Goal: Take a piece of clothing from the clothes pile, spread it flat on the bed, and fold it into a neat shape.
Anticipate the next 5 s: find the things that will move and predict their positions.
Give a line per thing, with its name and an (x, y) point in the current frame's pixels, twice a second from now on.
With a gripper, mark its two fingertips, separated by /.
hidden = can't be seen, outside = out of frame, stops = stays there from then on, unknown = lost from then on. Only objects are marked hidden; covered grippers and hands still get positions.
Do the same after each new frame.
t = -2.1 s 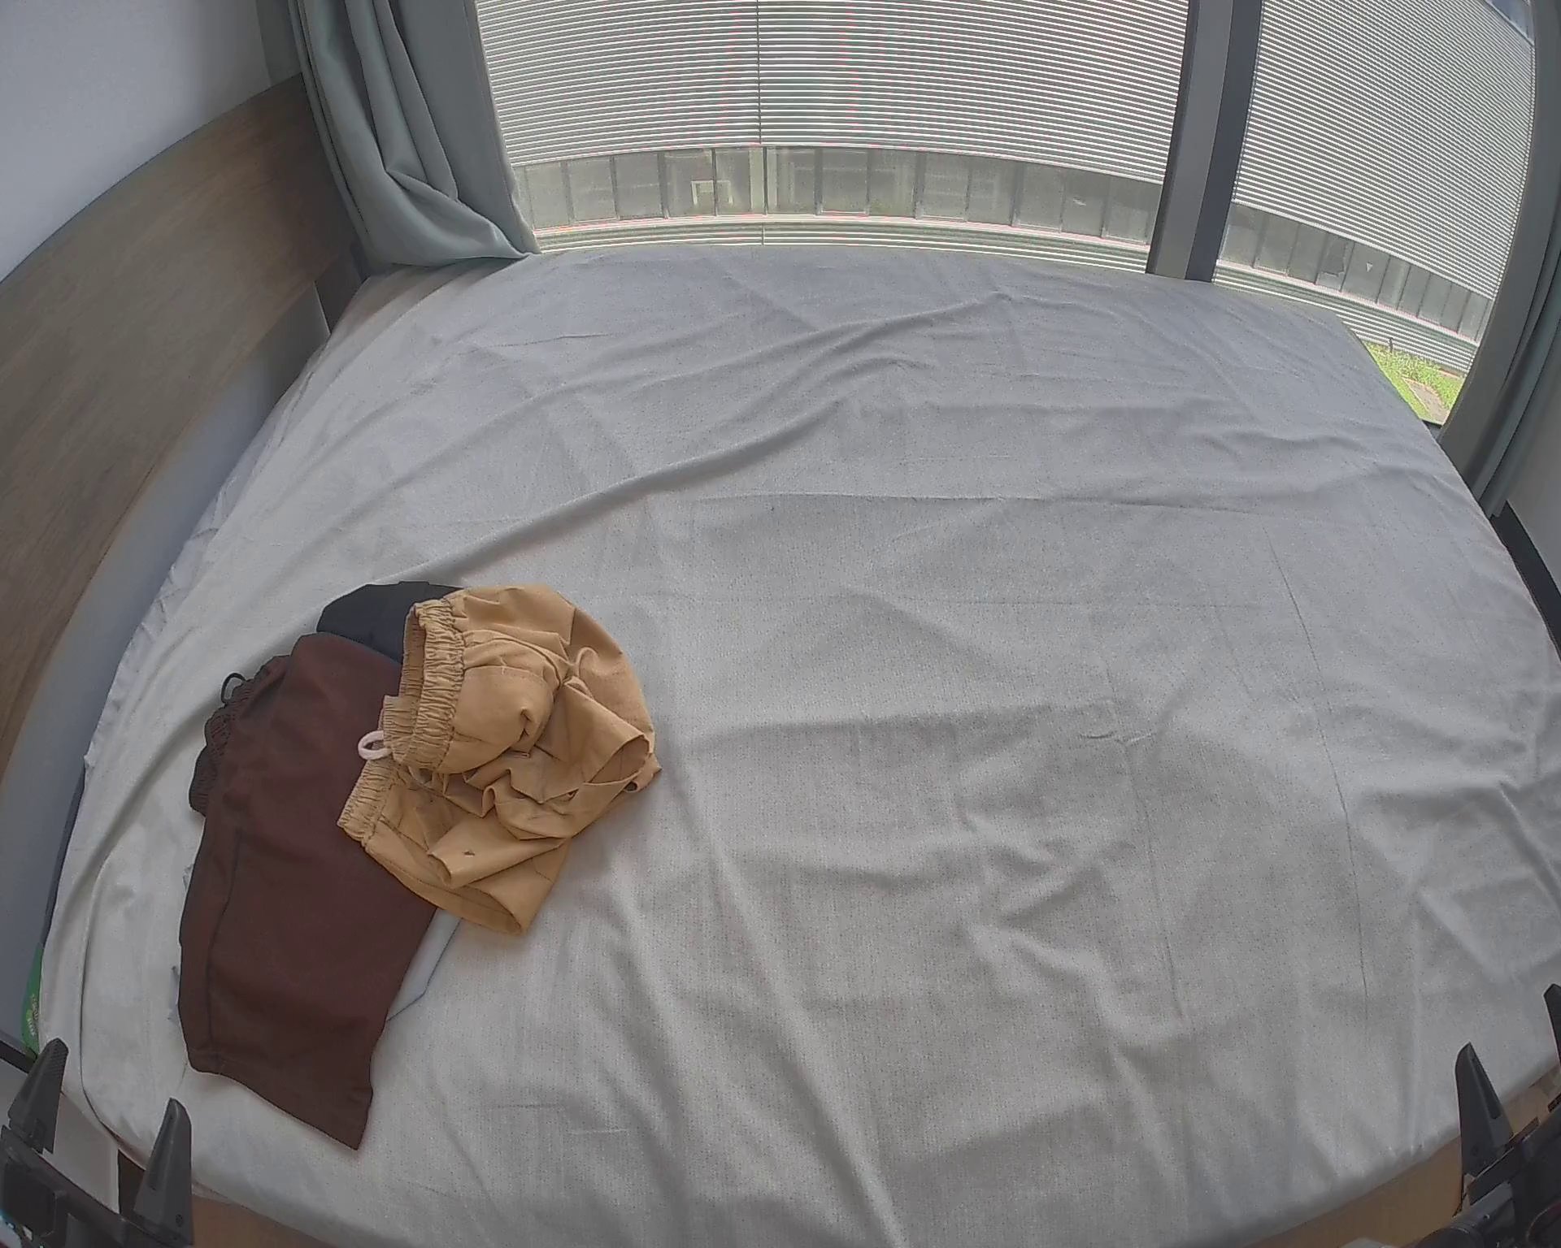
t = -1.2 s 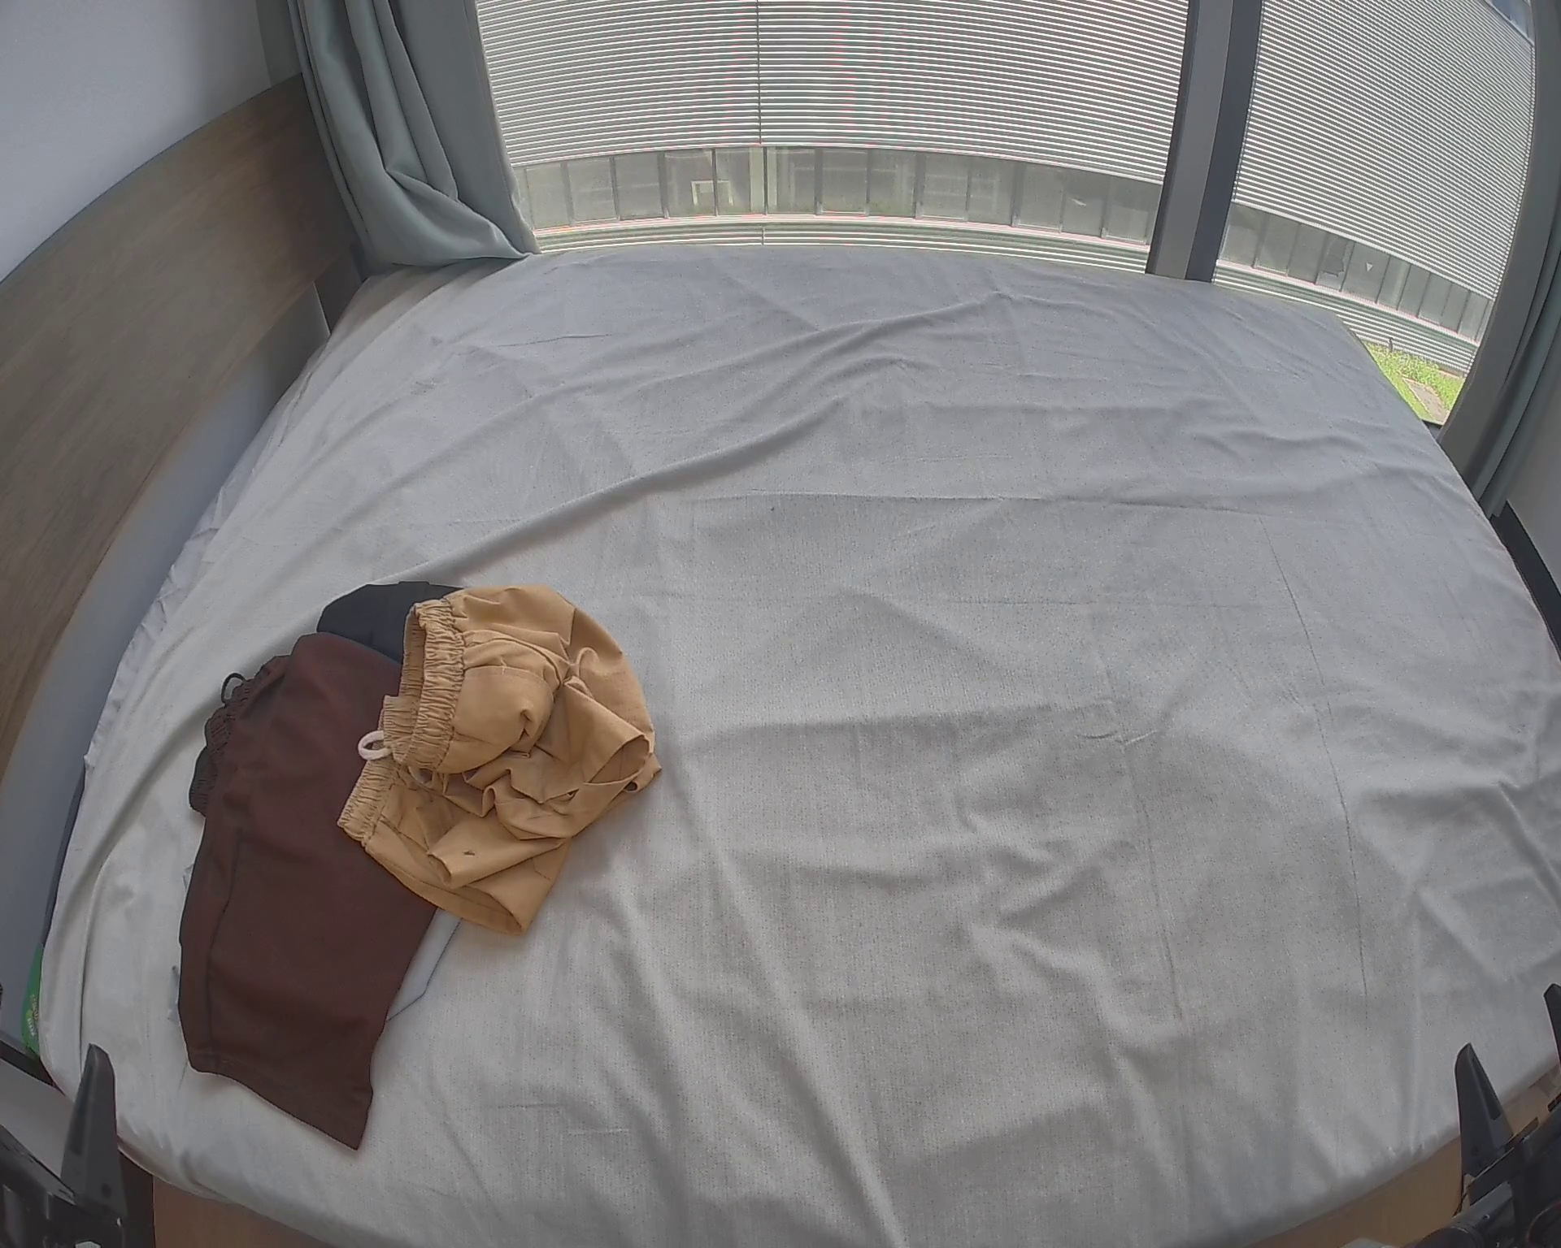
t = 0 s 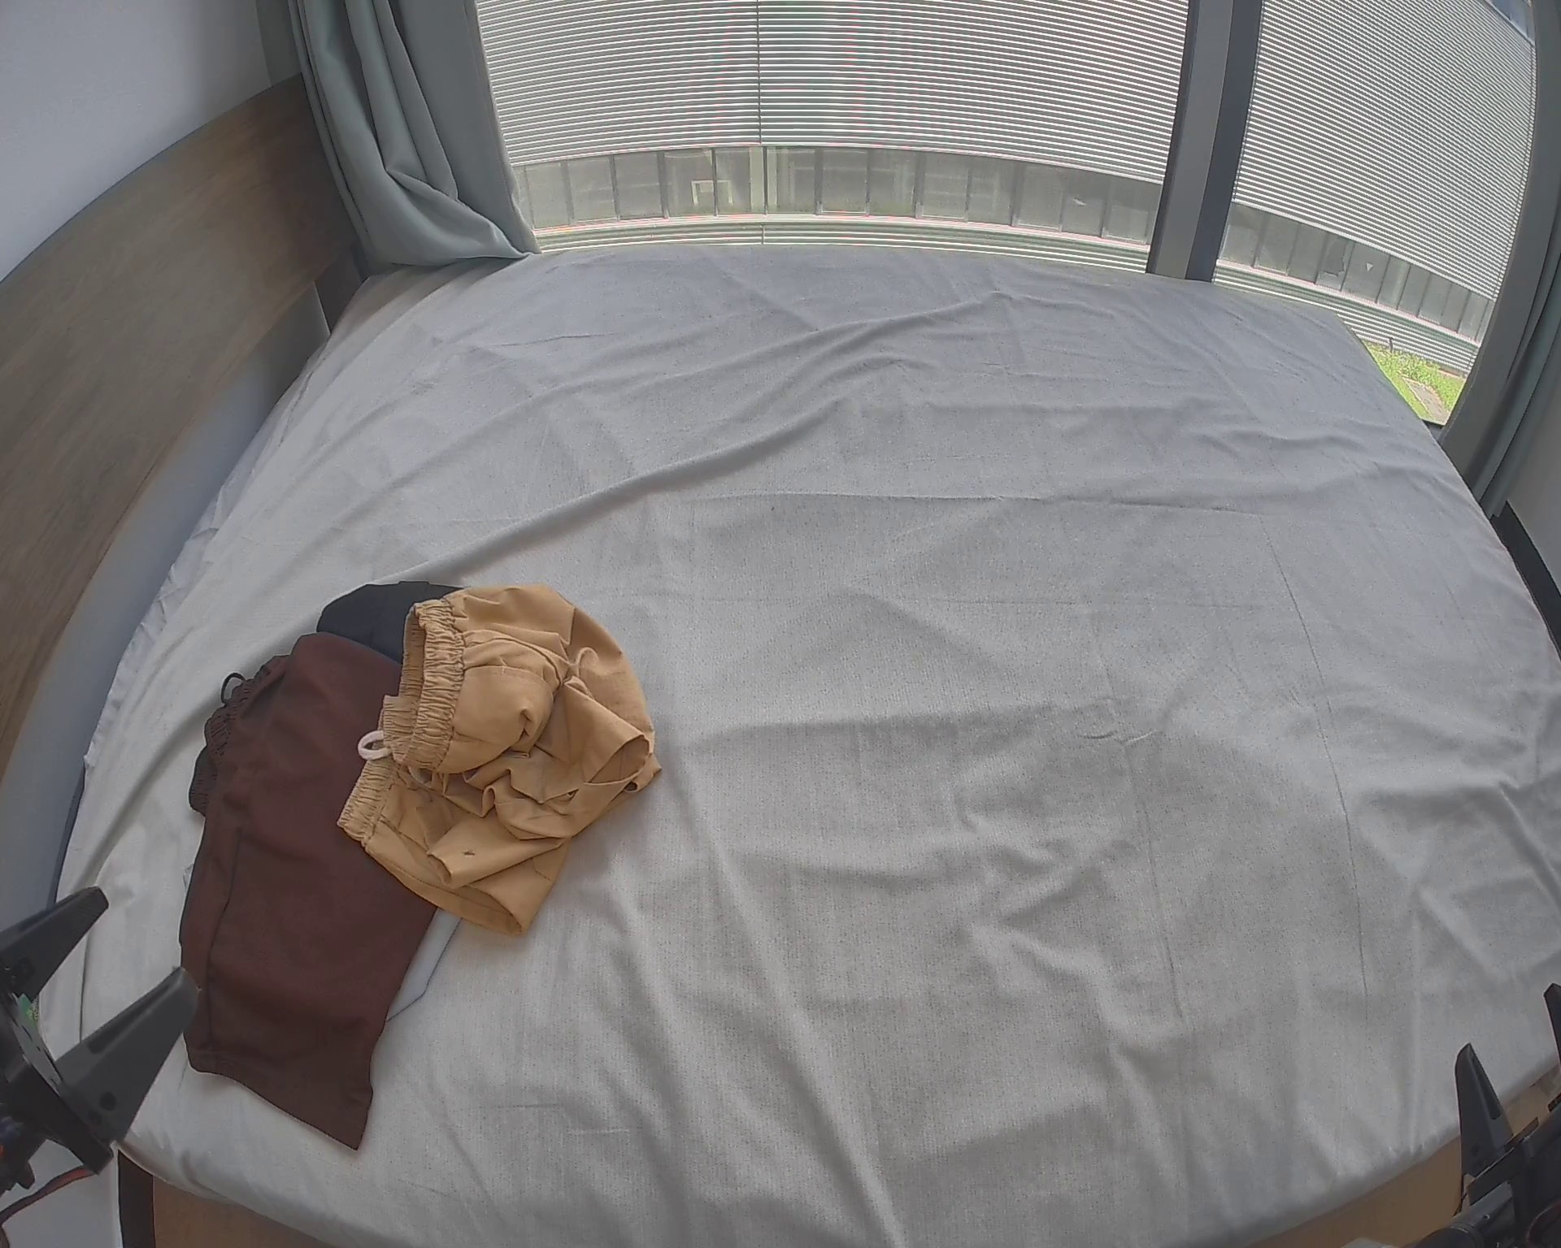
robot's left gripper: (104, 898)/(185, 980) (166, 810)/(225, 885) (228, 719)/(284, 748) (269, 690)/(324, 689) (306, 665)/(363, 651) (344, 652)/(402, 634) (376, 669)/(435, 648) (412, 668)/(471, 642) (467, 667)/(528, 636) (484, 668)/(547, 640) (510, 675)/(514, 673)

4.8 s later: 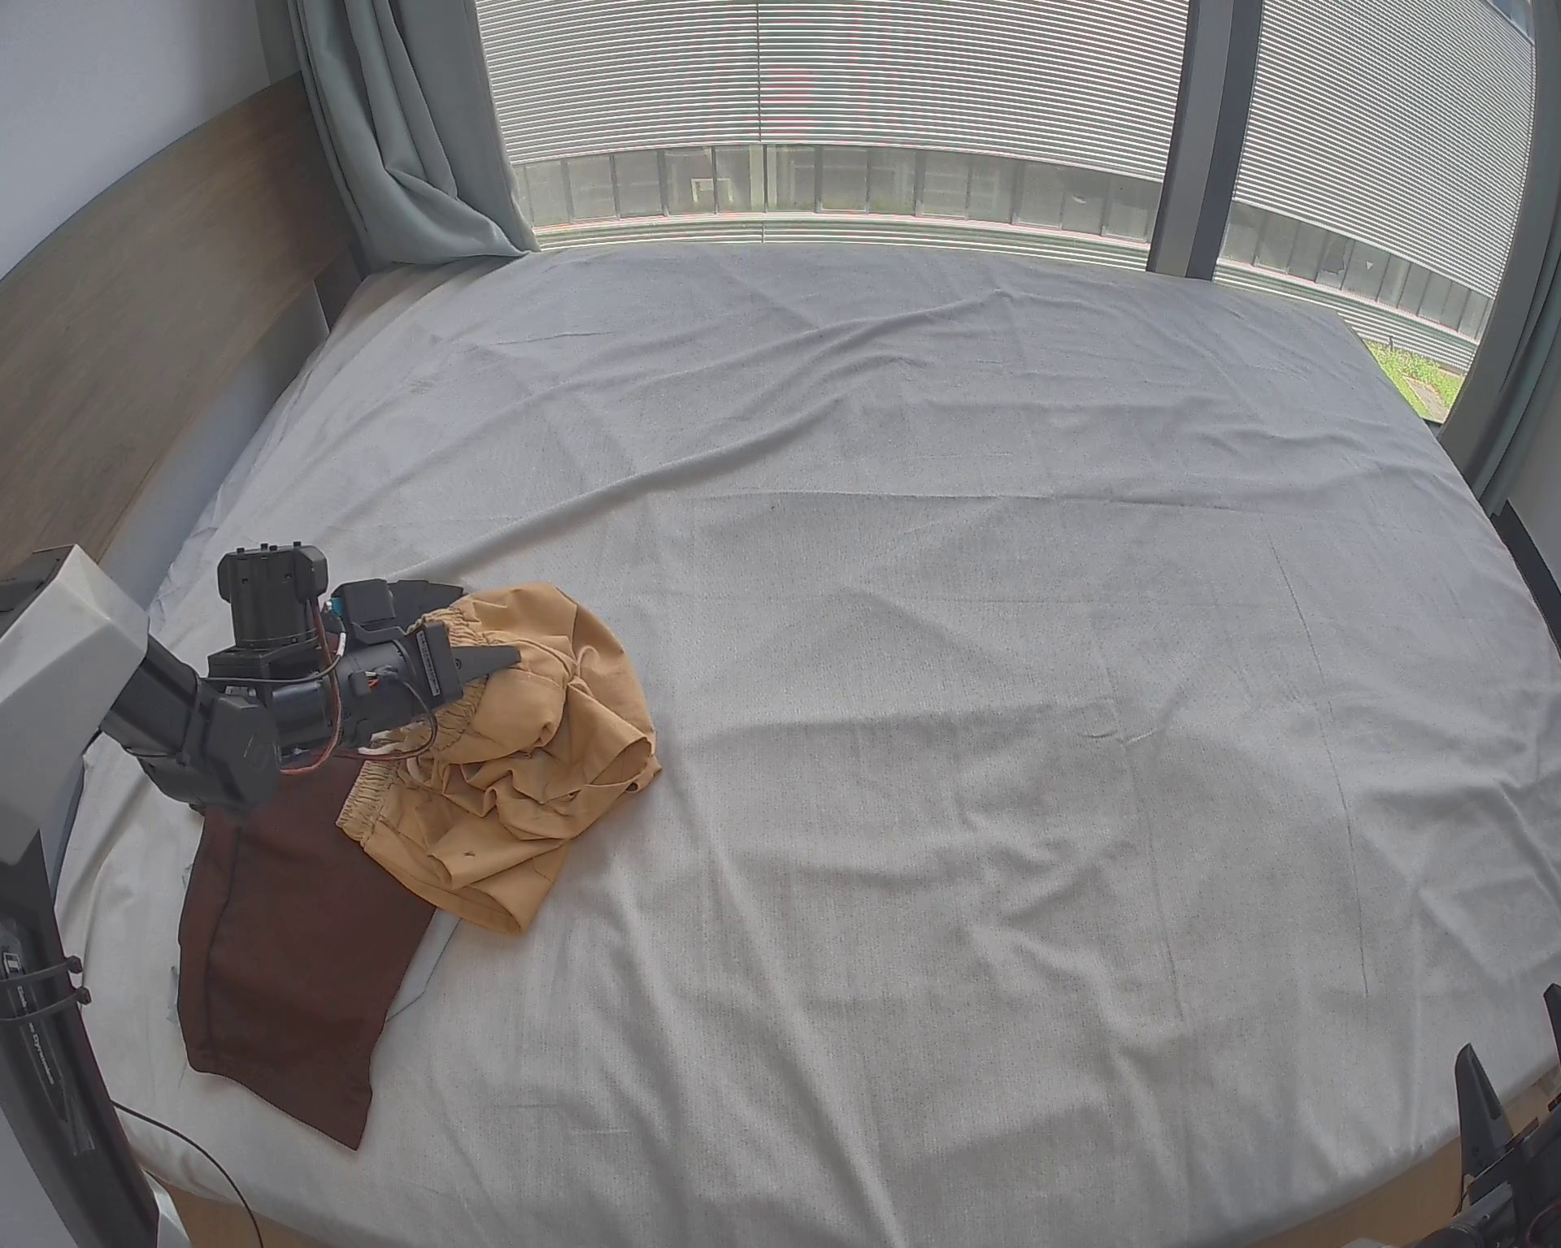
tan drawstring shorts: (500, 753) (505, 753) (506, 750) (510, 748) (517, 751) (524, 758) (544, 762) (591, 769) (633, 772) (721, 790) (841, 814)
robot's left gripper: (509, 662)/(518, 658) (503, 670)/(507, 668) (469, 615)/(472, 612) (452, 592)/(455, 590) (451, 578)/(453, 575) (474, 568)/(477, 564) (483, 512)/(485, 505) (566, 506)/(566, 497) (671, 510)/(672, 501) (832, 553)/(834, 545) (996, 652)/(999, 645)

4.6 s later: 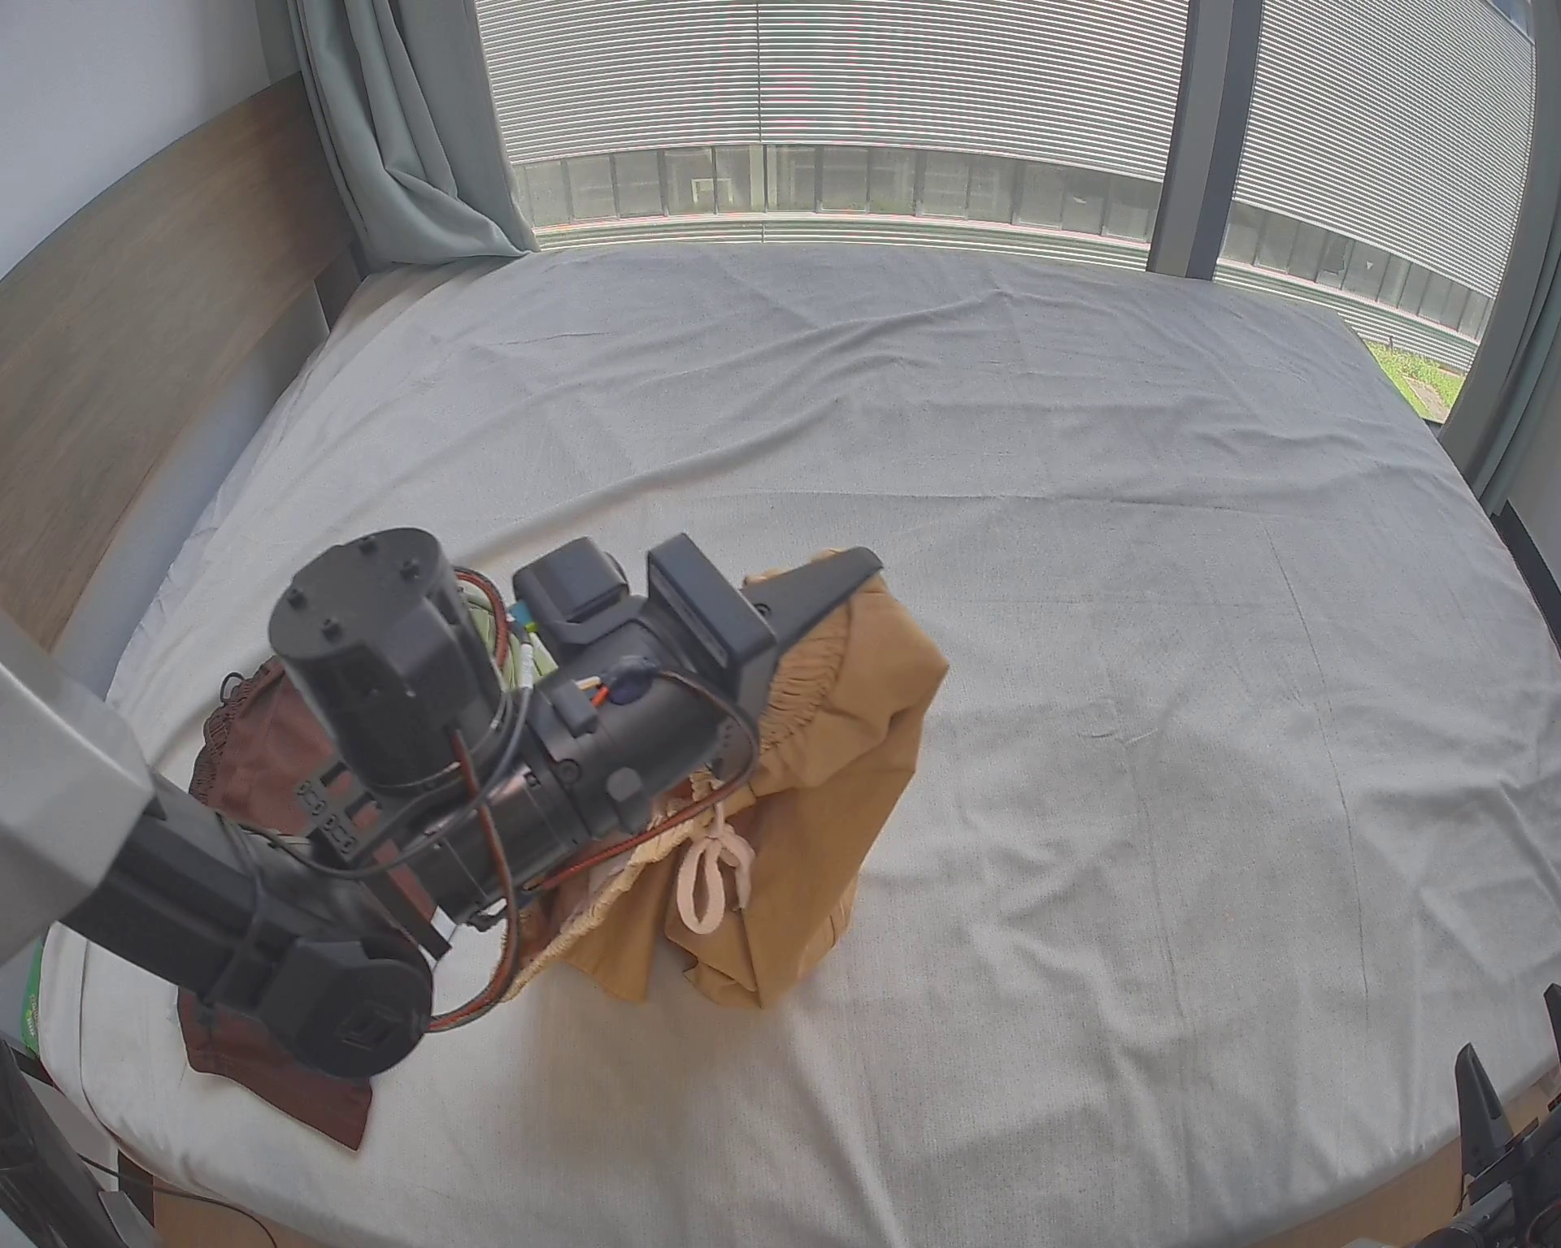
tan drawstring shorts: (741, 795) (865, 819) (989, 843) (1036, 868) (967, 892) (932, 905) (912, 904) (897, 900) (888, 896) (878, 895) (870, 895)
robot's left gripper: (867, 574)/(870, 566) (1031, 673)/(1035, 665) (1194, 679)/(1198, 670) (1183, 339)/(1181, 323) (987, 602)/(990, 594) (883, 793)/(887, 790) (789, 777)/(794, 776) (707, 782)/(712, 784) (643, 765)/(648, 767) (611, 739)/(616, 742) (592, 746)/(597, 749)

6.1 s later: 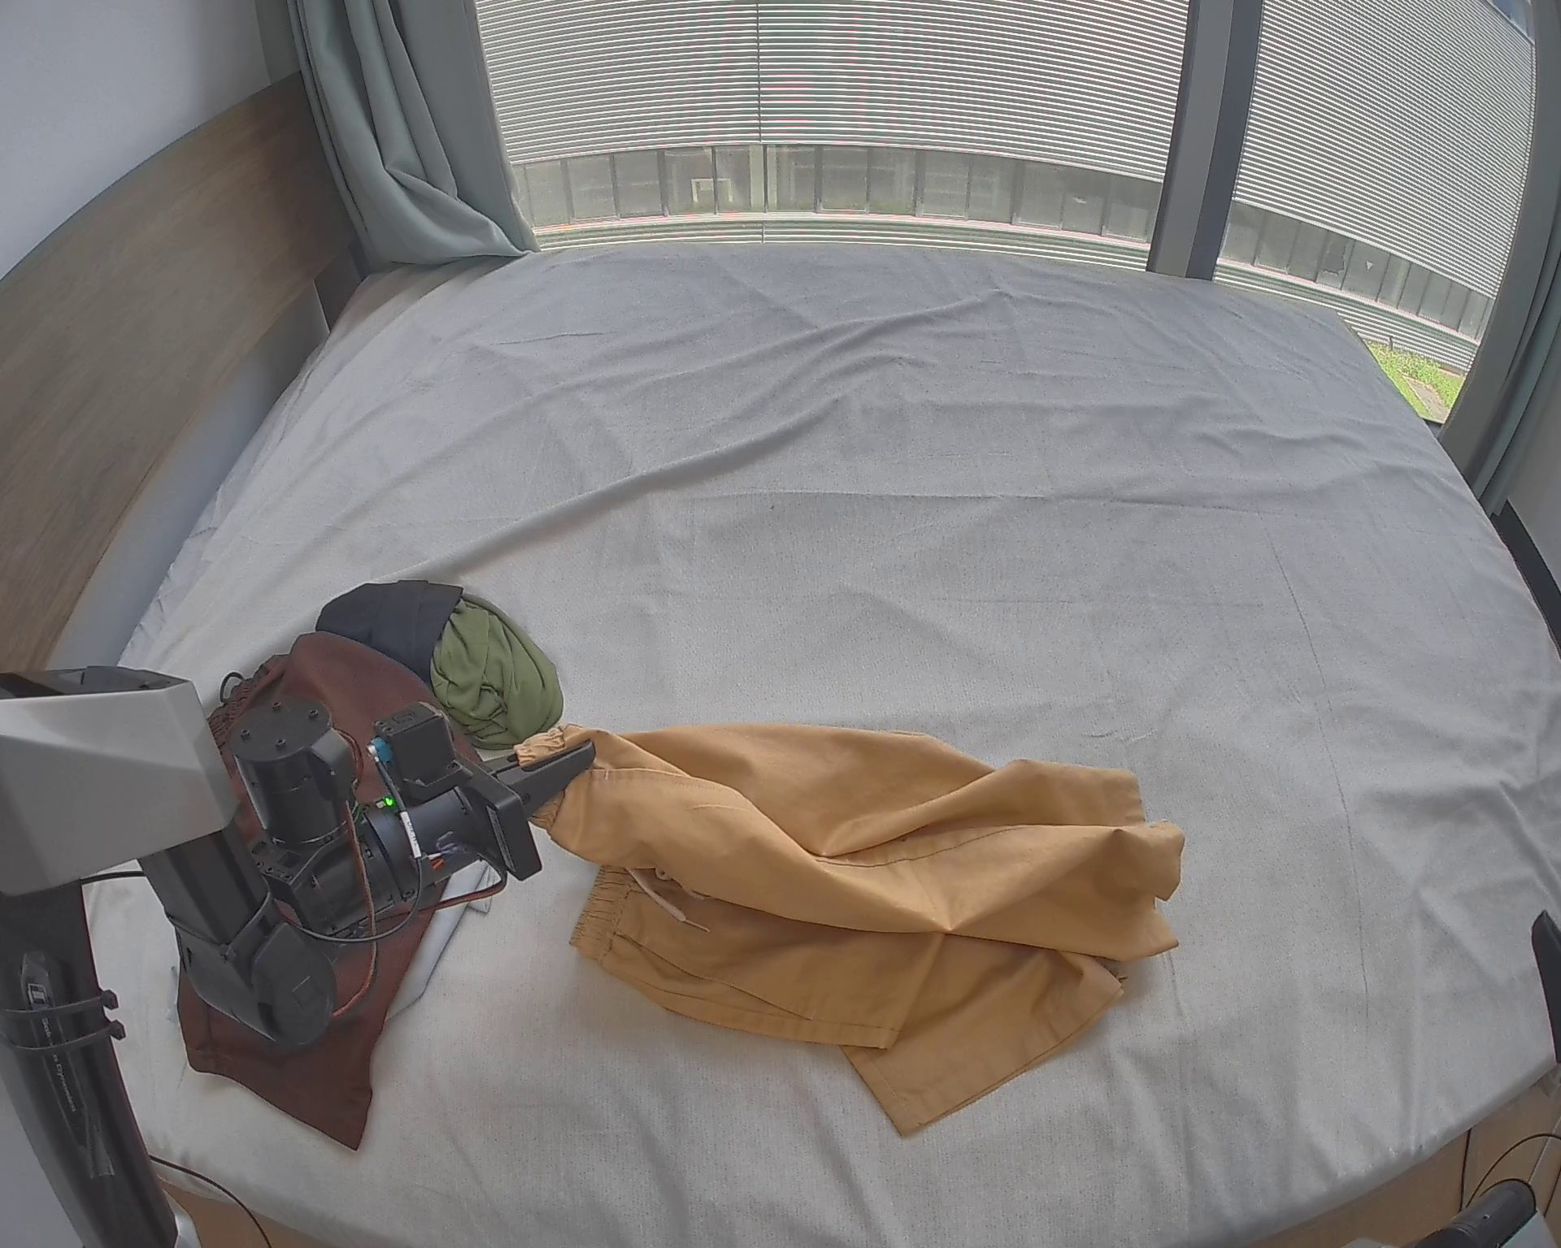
robot's left gripper: (586, 749)/(592, 752) (587, 766)/(592, 769) (572, 755)/(577, 758) (575, 738)/(580, 740) (565, 728)/(571, 731) (566, 733)/(571, 735) (566, 733)/(571, 736) (566, 730)/(571, 733) (564, 729)/(569, 732) (528, 722)/(532, 724) (529, 725)/(534, 727)
robot's right gripper: (1543, 914)/outside (1481, 790)/(1545, 740) (1382, 734)/(1429, 699) (1281, 758)/(1325, 750) (1216, 762)/(1274, 771) (1178, 775)/(1237, 804) (1149, 769)/(1202, 816) (1121, 780)/(1171, 831) (1110, 797)/(1141, 836) (1100, 868)/(1102, 870) (1050, 1001)/(1052, 1001)

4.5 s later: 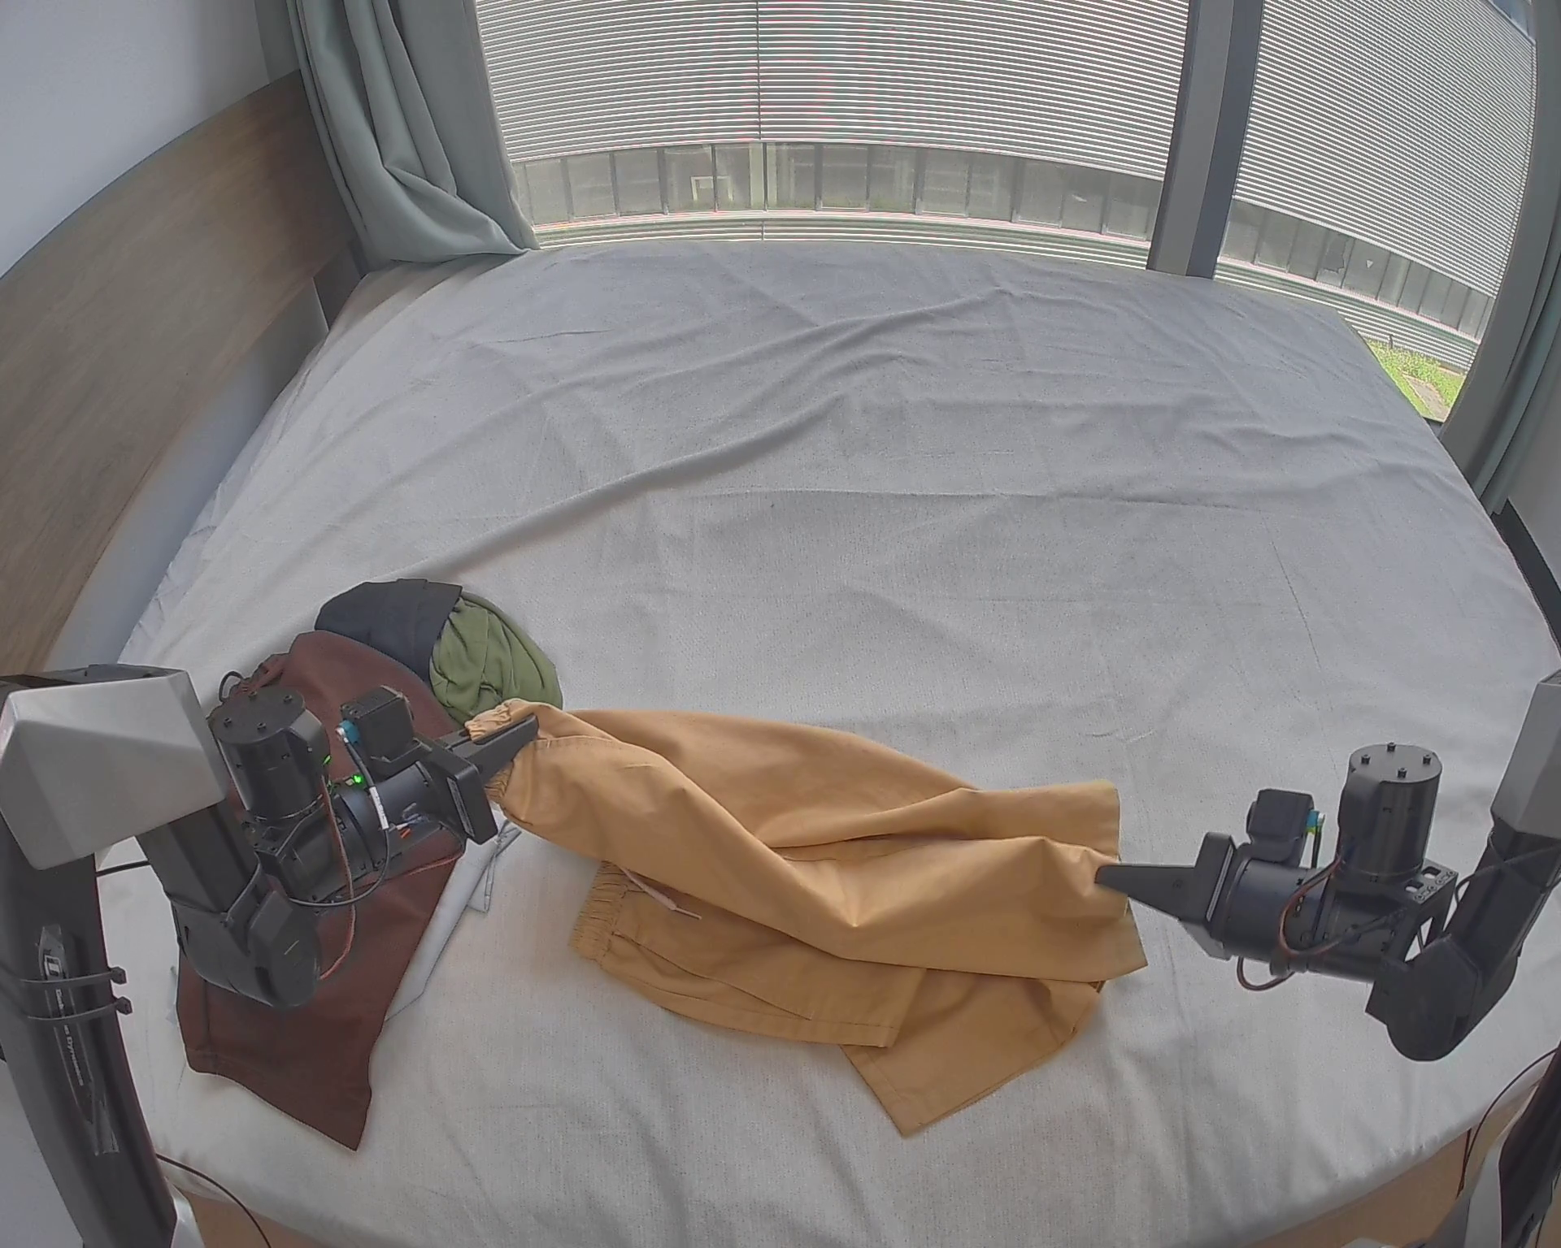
tan drawstring shorts: (839, 887) (839, 891) (839, 892) (839, 891) (839, 890) (839, 890) (839, 888) (837, 878) (828, 846) (821, 825) (821, 812)
robot's left gripper: (528, 722)/(532, 724) (529, 725)/(534, 727) (532, 727)/(537, 729) (537, 727)/(542, 729) (541, 726)/(546, 728) (540, 723)/(545, 726) (539, 721)/(544, 723) (542, 706)/(547, 708) (517, 628)/(521, 630) (497, 608)/(501, 610) (485, 604)/(490, 607)
robot's right gripper: (1100, 868)/(1102, 870) (1050, 1001)/(1052, 1001) (1038, 986)/(1057, 988) (1016, 930)/(1074, 942) (989, 902)/(1045, 923) (987, 897)/(1027, 911) (1009, 901)/(1012, 902) (1034, 833)/(1036, 834) (1083, 739)/(1085, 740) (1102, 698)/(1103, 699) (1124, 645)/(1125, 646)

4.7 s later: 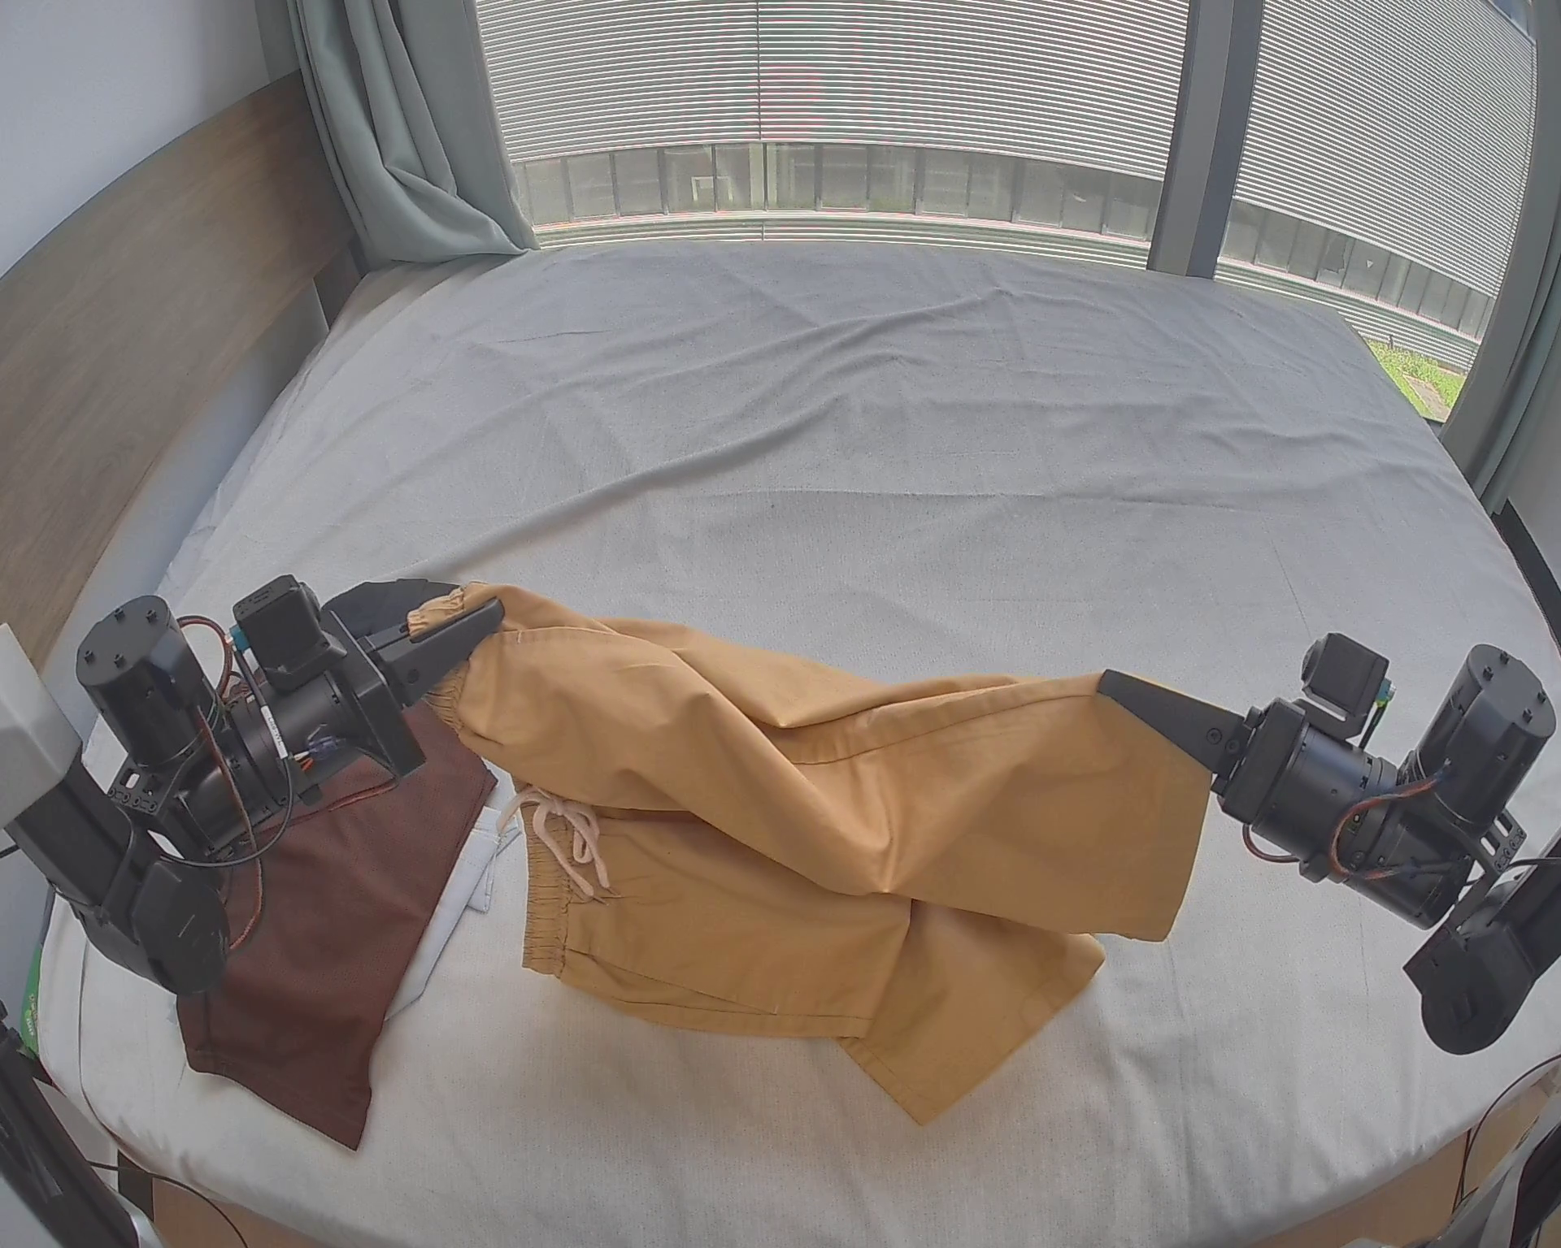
tan drawstring shorts: (820, 821) (822, 806) (825, 790) (827, 777) (827, 775) (827, 775) (824, 771) (820, 763) (818, 752) (817, 743) (798, 777)
robot's left gripper: (492, 608)/(496, 611) (484, 604)/(489, 607) (477, 597)/(482, 600) (476, 591)/(480, 593) (474, 589)/(478, 591) (471, 592)/(475, 595) (477, 583)/(481, 586) (477, 567)/(481, 568) (483, 557)/(488, 557) (500, 541)/(504, 541) (520, 553)/(525, 552)
robot's right gripper: (1107, 677)/(1108, 678) (1149, 615)/(1150, 616) (1195, 565)/(1196, 567) (1210, 558)/(1211, 560) (1220, 555)/(1221, 558) (1216, 557)/(1218, 559) (1214, 553)/(1215, 555) (1181, 537)/(1183, 539) (1157, 507)/(1159, 509) (1147, 493)/(1149, 495) (1134, 501)/(1135, 502)

